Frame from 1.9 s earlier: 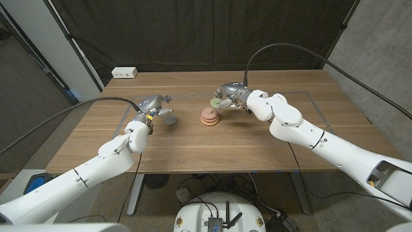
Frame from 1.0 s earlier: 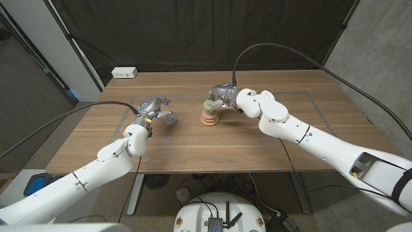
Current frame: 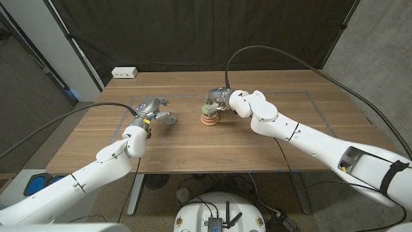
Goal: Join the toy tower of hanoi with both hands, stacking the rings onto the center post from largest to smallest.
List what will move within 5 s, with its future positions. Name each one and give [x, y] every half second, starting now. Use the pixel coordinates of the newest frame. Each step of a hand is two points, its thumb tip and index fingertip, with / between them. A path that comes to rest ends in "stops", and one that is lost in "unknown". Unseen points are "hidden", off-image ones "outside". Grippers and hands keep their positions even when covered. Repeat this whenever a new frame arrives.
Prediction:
right robot hand: [209, 113]/[207, 102] [209, 114]/[208, 103] [210, 114]/[209, 104] [211, 114]/[209, 104] [212, 114]/[209, 104] [213, 115]/[209, 103] [214, 114]/[210, 101] [216, 112]/[212, 99] [220, 109]/[217, 97] [226, 107]/[224, 95] [234, 107]/[233, 94]

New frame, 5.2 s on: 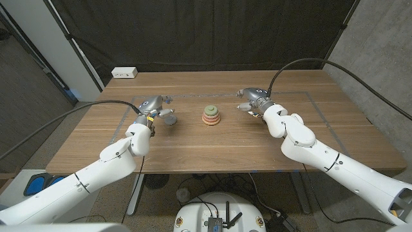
left robot hand: [174, 110]/[172, 100] [176, 109]/[173, 99] [176, 109]/[174, 99] [175, 111]/[173, 99] [172, 113]/[171, 101] [169, 115]/[169, 102] [168, 117]/[169, 103] [167, 119]/[169, 104] [168, 121]/[170, 106] [169, 123]/[172, 109] [171, 125]/[173, 112]
right robot hand: [237, 107]/[238, 94] [245, 107]/[246, 93] [252, 108]/[253, 93] stops

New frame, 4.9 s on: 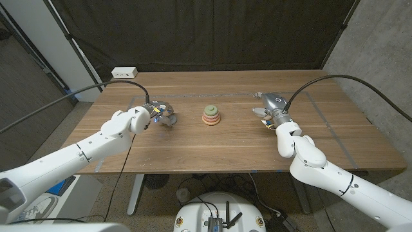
gray-blue ring: [171, 120] [171, 120] [171, 120] [171, 120] [171, 121] [170, 121] [169, 119] [169, 115] [169, 111] [170, 107] [173, 104]
left robot hand: [171, 125]/[173, 111] [173, 125]/[174, 114] [173, 125]/[174, 115] [172, 126]/[173, 116] [172, 126]/[173, 116] [171, 127]/[172, 117] [170, 124]/[171, 114] [169, 121]/[171, 110] [168, 116]/[171, 106] [169, 112]/[172, 102] [172, 109]/[175, 99]

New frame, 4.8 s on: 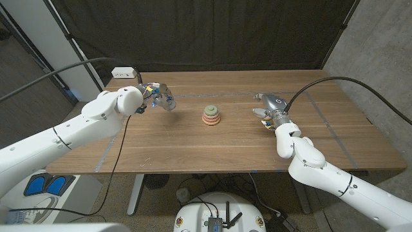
gray-blue ring: [170, 105] [176, 102] [183, 100] [191, 98] [199, 98] [205, 99] [209, 101] [213, 105] stops
left robot hand: [169, 110]/[173, 100] [175, 108]/[179, 97] [181, 105]/[185, 95] [189, 104]/[192, 93] [197, 104]/[201, 93] [203, 104]/[207, 94] [208, 106]/[212, 96] [210, 110]/[215, 99] stops

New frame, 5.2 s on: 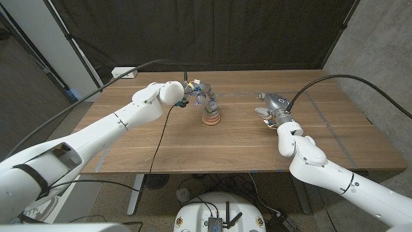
left robot hand: [210, 111]/[214, 100] [209, 111]/[213, 100] [209, 111]/[213, 101] [209, 111]/[214, 101] [208, 111]/[214, 101] [209, 111]/[214, 100] [207, 110]/[212, 98] [202, 109]/[204, 95] [193, 106]/[195, 94] [187, 105]/[186, 92] [183, 105]/[181, 91]

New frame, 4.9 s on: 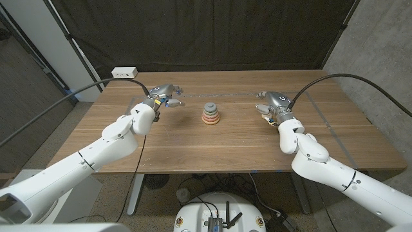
left robot hand: [184, 104]/[182, 91] [180, 106]/[177, 92] [176, 108]/[173, 95] [175, 110]/[170, 97] [173, 110]/[168, 98] [171, 110]/[167, 98] [170, 111]/[167, 99] [170, 112]/[167, 101] stops
right robot hand: [256, 106]/[257, 95] [257, 108]/[259, 97] [257, 107]/[258, 96] [257, 108]/[260, 97] [259, 110]/[263, 98] [261, 112]/[266, 100] [261, 113]/[267, 103] [261, 115]/[268, 107] [261, 116]/[268, 109] stops

